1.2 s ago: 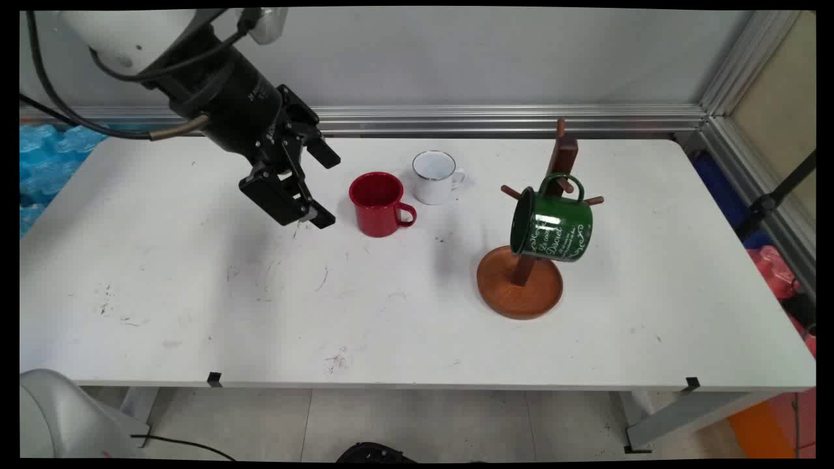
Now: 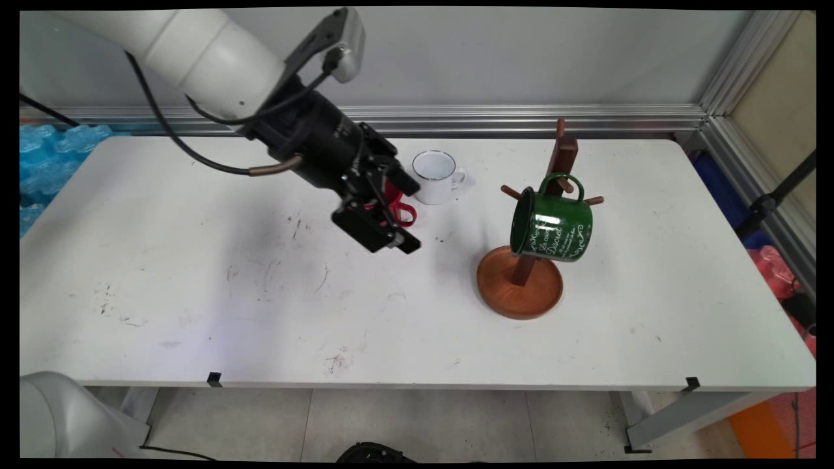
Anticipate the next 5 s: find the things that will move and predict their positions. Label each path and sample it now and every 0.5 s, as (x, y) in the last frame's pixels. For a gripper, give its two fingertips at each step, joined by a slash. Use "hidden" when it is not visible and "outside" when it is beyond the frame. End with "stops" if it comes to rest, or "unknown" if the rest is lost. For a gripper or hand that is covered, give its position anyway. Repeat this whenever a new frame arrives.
black two-finger gripper: (413, 246)/(414, 188) (451, 249)/(446, 195) (489, 253)/(478, 202) (518, 257)/(502, 210) (537, 263)/(519, 216) (550, 263)/(531, 219) (555, 259)/(538, 222) (554, 254)/(542, 228) (554, 249)/(547, 235) stops

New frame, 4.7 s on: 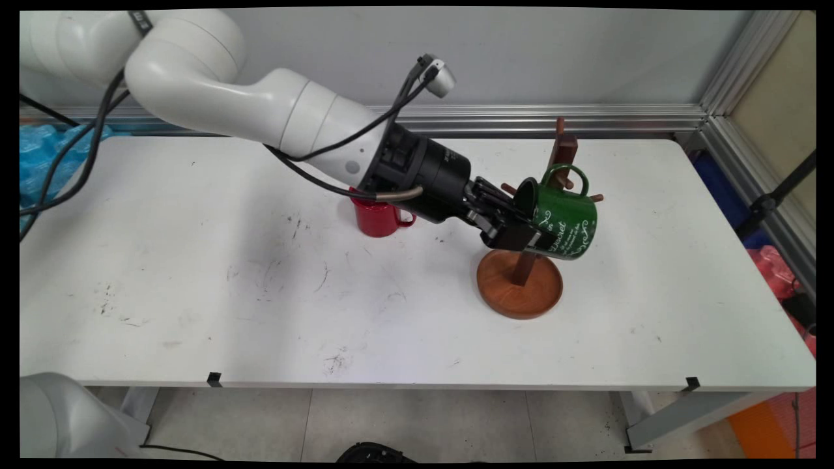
green mug with white lettering: (558, 216) (561, 226) (551, 226) (530, 211) (494, 196) (455, 183) (414, 172) (394, 200) (374, 228) (358, 253) (353, 269)
black two-finger gripper: (553, 241)/(547, 231) (556, 252)/(551, 242) (542, 254)/(538, 242) (518, 239)/(515, 229) (481, 223)/(480, 213) (441, 207)/(440, 197) (400, 194)/(400, 185) (380, 221)/(381, 212) (360, 249)/(361, 240) (343, 273)/(345, 264) (341, 287)/(342, 278)

